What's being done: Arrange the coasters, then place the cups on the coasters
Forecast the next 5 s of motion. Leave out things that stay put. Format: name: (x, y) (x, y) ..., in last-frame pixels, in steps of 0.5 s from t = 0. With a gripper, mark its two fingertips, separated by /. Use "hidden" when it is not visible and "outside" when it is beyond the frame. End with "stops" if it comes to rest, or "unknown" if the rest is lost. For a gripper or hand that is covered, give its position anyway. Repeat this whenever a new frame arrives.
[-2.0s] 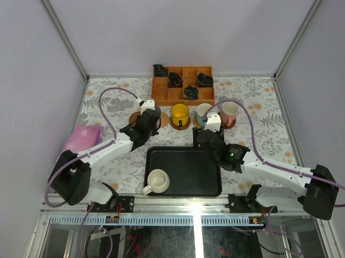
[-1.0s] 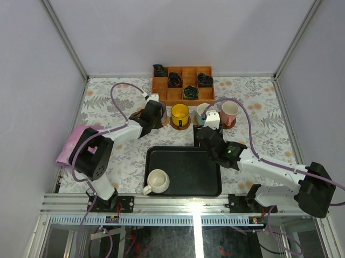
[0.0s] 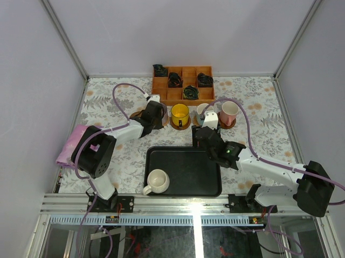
robot's left gripper: (156, 122)/(158, 122) (156, 123)/(158, 123) (156, 123)/(158, 123) (155, 125)/(158, 124) (154, 125)/(159, 125) (152, 123)/(161, 122) (143, 122)/(153, 121) (134, 122)/(135, 121) (132, 120)/(133, 120) (137, 117)/(137, 117) (135, 118)/(136, 117)

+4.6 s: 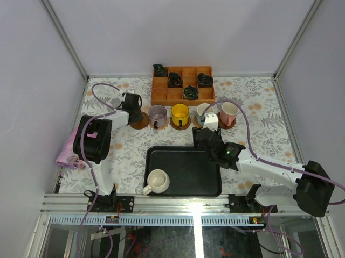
cream white mug: (157, 182) (157, 182) (157, 182) (157, 182) (157, 182) (157, 182) (157, 182) (157, 182) (157, 182) (158, 180) (166, 171)
robot's left gripper: (137, 117)/(137, 117) (135, 118)/(136, 117) (135, 121)/(136, 120) (134, 122)/(135, 122) (132, 122)/(138, 120) (130, 114)/(138, 111) (134, 131)/(148, 127) (138, 163)/(156, 161) (141, 179)/(160, 180) (148, 175)/(155, 176) (157, 168)/(159, 168)
robot's right gripper: (196, 137)/(210, 135) (196, 138)/(210, 136) (195, 138)/(209, 136) (195, 139)/(209, 136) (195, 139)/(208, 136) (195, 139)/(208, 136) (196, 134)/(213, 132) (199, 134)/(218, 133) (200, 136)/(219, 134) stops

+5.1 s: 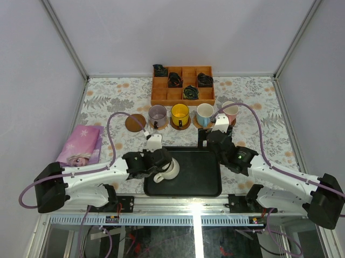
cream white mug: (168, 169) (168, 164) (169, 161) (169, 162) (168, 163) (168, 162) (167, 160) (162, 155) (147, 139) (132, 127) (128, 122)
robot's left gripper: (158, 163)/(159, 163) (159, 151)/(171, 152) (154, 154)/(170, 157) (154, 161)/(168, 164) (154, 159)/(168, 163) (153, 168)/(166, 172) (161, 170)/(164, 171) (159, 167)/(161, 168) (145, 150)/(148, 151) (127, 137)/(129, 137) (128, 131)/(131, 130)

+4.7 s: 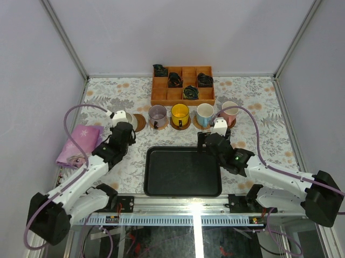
cream white mug: (127, 123) (130, 121) (133, 119) stops
robot's left gripper: (126, 134)/(129, 133) (130, 130)/(133, 130) (131, 129)/(134, 128) (132, 126)/(134, 125) (133, 125)/(135, 125) (133, 125)/(135, 125) (131, 125)/(133, 125) (132, 126)/(134, 125) (130, 127)/(136, 126) (126, 124)/(136, 123) (124, 134)/(135, 131)

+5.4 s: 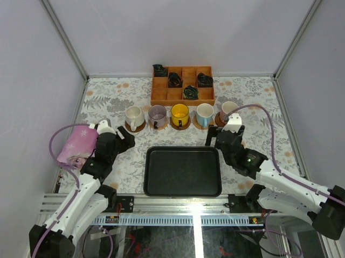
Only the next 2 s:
robot's left gripper: (121, 141)/(134, 136) (109, 137)/(126, 127) (105, 138)/(121, 127) (106, 142)/(123, 131) (104, 143)/(120, 131)
robot's right gripper: (209, 133)/(229, 133) (243, 117)/(262, 125) (248, 117)/(266, 126) (245, 120)/(263, 130) (247, 122)/(265, 132)

